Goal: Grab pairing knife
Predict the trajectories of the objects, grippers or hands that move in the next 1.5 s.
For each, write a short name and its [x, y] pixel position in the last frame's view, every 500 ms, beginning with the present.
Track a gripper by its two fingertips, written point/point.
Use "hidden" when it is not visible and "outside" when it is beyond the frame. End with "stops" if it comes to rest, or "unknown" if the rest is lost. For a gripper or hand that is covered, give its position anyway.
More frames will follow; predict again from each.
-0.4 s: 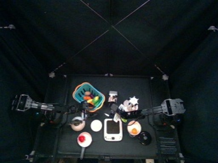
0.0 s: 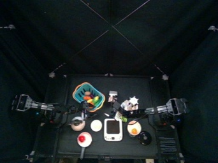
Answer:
robot's right gripper: [110, 112]/[113, 106] [112, 109]/[117, 104] [111, 105]/[117, 102] [113, 101]/[117, 99]

